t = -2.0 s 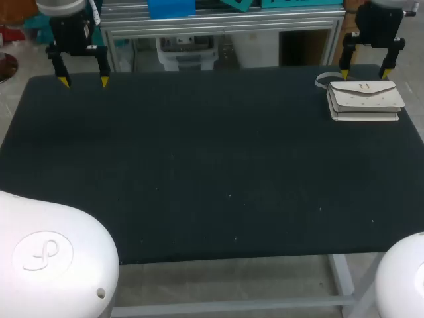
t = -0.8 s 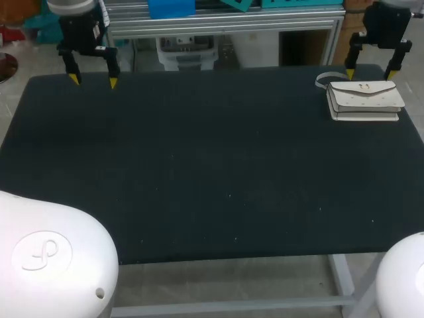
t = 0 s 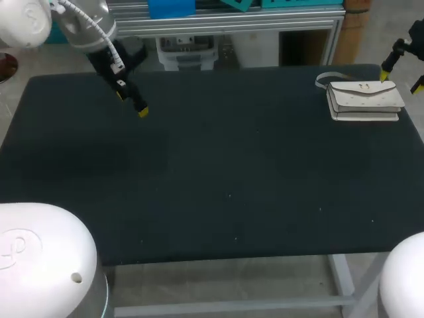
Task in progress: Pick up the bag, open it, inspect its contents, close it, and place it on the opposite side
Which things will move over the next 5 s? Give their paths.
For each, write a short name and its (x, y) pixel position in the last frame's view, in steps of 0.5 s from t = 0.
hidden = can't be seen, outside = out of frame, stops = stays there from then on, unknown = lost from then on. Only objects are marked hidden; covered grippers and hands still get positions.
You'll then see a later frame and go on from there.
white handbag: (364, 100) (364, 100) (364, 100) (364, 100) (364, 100) (362, 100) (352, 103) (340, 110) (325, 117) (308, 126) (290, 138)
robot's left gripper: (134, 102) (138, 104) (149, 111) (151, 112) (151, 112) (151, 112) (151, 112) (151, 112) (151, 112) (150, 112) (150, 122)
robot's right gripper: (401, 85) (406, 90) (409, 94) (415, 95) (405, 96) (398, 95) (386, 98) (369, 103) (365, 103) (342, 110) (323, 125)

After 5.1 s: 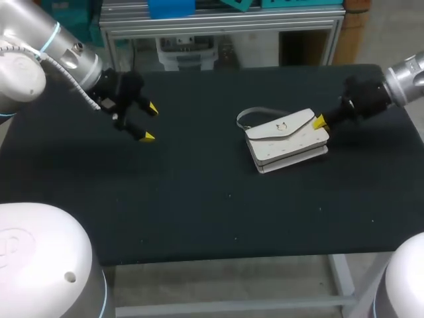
white handbag: (287, 140) (257, 143) (235, 148) (227, 150) (224, 151) (222, 153) stops
robot's left gripper: (151, 123) (152, 122) (152, 122) (152, 122) (152, 122) (152, 122) (152, 122) (152, 122) (157, 123) (164, 122) (169, 124)
robot's right gripper: (319, 126) (290, 130) (266, 134) (259, 135) (256, 146) (259, 143) (271, 132) (273, 132) (262, 132) (258, 142) (255, 147)

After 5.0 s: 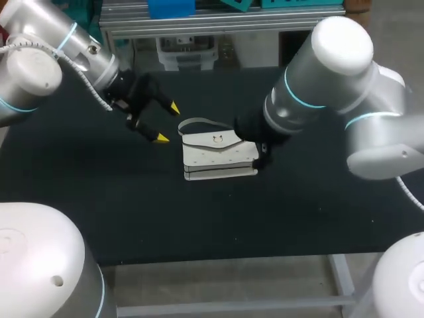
white handbag: (220, 154) (220, 154) (220, 154) (219, 153) (216, 153) (211, 155) (211, 155) (211, 154) stops
robot's left gripper: (169, 124) (179, 125) (184, 126) (187, 126) (186, 125) (183, 127) (188, 132) (196, 141) (199, 145) (199, 134) (193, 114)
robot's right gripper: (255, 147) (250, 152) (247, 151) (245, 152) (242, 154) (236, 160) stops

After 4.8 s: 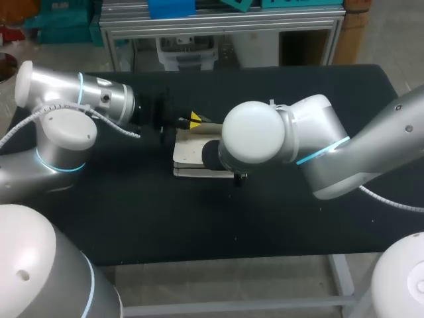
white handbag: (211, 150) (211, 152) (211, 153) (211, 152) (211, 150) (209, 145) (206, 136) (206, 125) (204, 121) stops
robot's left gripper: (196, 121) (196, 121) (196, 124) (201, 127) (201, 123) (200, 119) (201, 107) (194, 91) (192, 89) (194, 83) (194, 89)
robot's right gripper: (235, 160) (235, 160) (235, 160) (235, 160) (235, 160) (235, 160) (236, 150) (240, 131) (239, 120) (239, 114) (234, 103)

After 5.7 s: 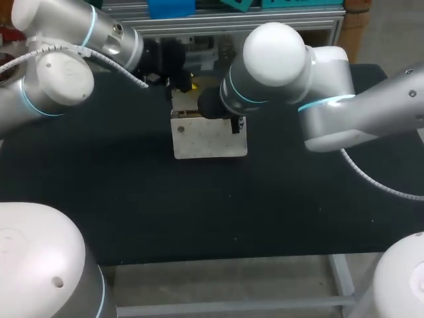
white handbag: (208, 119) (207, 119) (207, 119) (207, 120) (207, 120) (207, 121) (207, 121) (207, 121) (207, 121) (207, 123) (210, 132)
robot's left gripper: (194, 83) (192, 80) (194, 85) (193, 86) (193, 87) (193, 88) (193, 88) (193, 88) (193, 87) (196, 88) (199, 95)
robot's right gripper: (225, 111) (225, 117) (226, 113) (222, 119) (223, 126) (223, 127) (223, 127) (223, 126) (222, 118) (226, 105) (232, 114)

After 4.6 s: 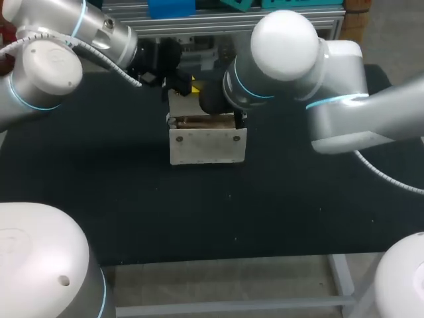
white handbag: (207, 124) (211, 131) (213, 132) (212, 138) (212, 140) (213, 139) (213, 139) stops
robot's left gripper: (196, 88) (201, 94) (205, 97) (204, 107) (204, 108) (205, 107) (204, 108) (205, 111) stops
robot's right gripper: (227, 104) (234, 118) (239, 143) (236, 162) (234, 169) (234, 170) (236, 173) (235, 169) (235, 165) (237, 160) (236, 160)

